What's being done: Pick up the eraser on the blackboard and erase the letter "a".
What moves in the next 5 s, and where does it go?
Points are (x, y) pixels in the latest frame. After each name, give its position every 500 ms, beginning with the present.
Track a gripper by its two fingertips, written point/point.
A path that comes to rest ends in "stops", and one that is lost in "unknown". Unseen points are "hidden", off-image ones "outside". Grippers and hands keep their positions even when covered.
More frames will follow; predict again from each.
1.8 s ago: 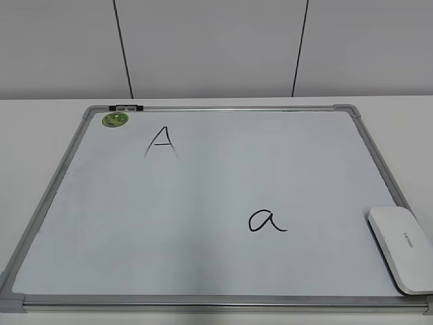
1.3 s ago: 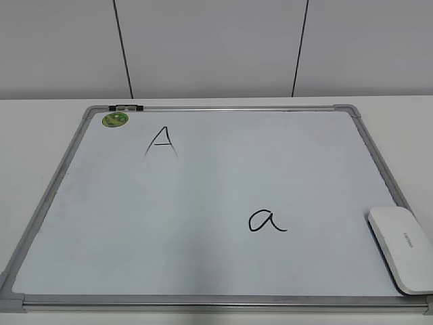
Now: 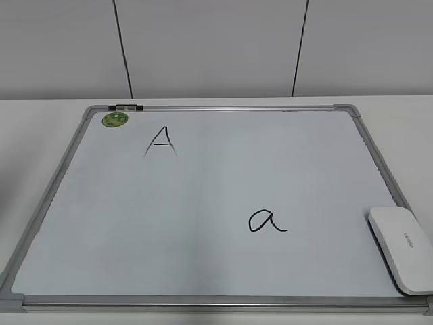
robot's left gripper: outside (15, 125)/(55, 127) (50, 151)/(77, 147) (60, 164)/(79, 160) (65, 165)/(80, 161) (70, 165)/(82, 162) (72, 169)/(83, 166) (79, 169)/(83, 168) stops

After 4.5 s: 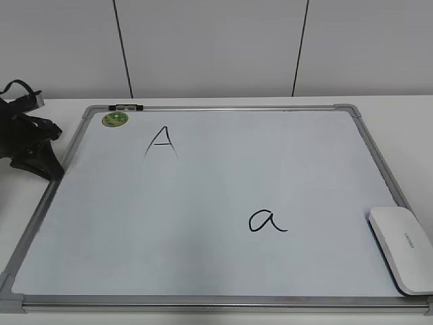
white eraser: (404, 250) (404, 250) (404, 250) (404, 250) (404, 250) (404, 250) (404, 248) (397, 232) (335, 197) (306, 204) (300, 214)
robot's right gripper: outside outside (409, 242)/outside (391, 241)/(431, 240) (388, 245)/(427, 245) (386, 257)/(424, 256) (387, 255)/(422, 254) (384, 239)/(420, 239) (312, 201)/(343, 193) (286, 212)/(313, 202) (283, 221)/(309, 211)

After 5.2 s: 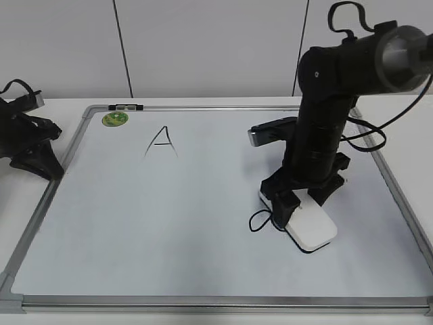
white eraser: (298, 217) (260, 244) (263, 240) (269, 235) (292, 221) (313, 191) (359, 158) (390, 139) (381, 147) (372, 156) (370, 162)
robot's right gripper: (276, 225)/(301, 213) (238, 252)/(262, 232) (242, 250)/(266, 229) (250, 243)/(274, 224) (277, 227)/(302, 213) (298, 211)/(324, 198) (332, 160)/(363, 152) (380, 144)/(413, 143) (355, 149)/(385, 150) (352, 159)/(381, 159) (351, 163)/(380, 164)

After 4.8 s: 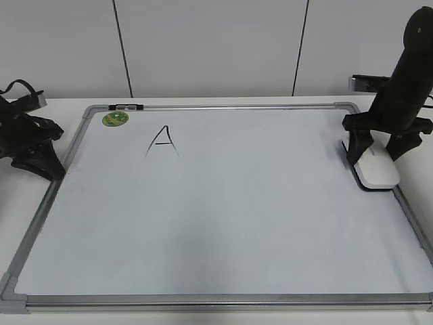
robot's left gripper: (79, 170)/(81, 170) (79, 170)/(81, 170) (70, 166)/(84, 164) (57, 104)/(79, 100) (2, 8)/(29, 6) outside outside outside outside outside outside
robot's right gripper: (351, 163)/(380, 164) (349, 163)/(383, 164) (361, 134)/(396, 134) (385, 75)/(423, 74) outside outside stops

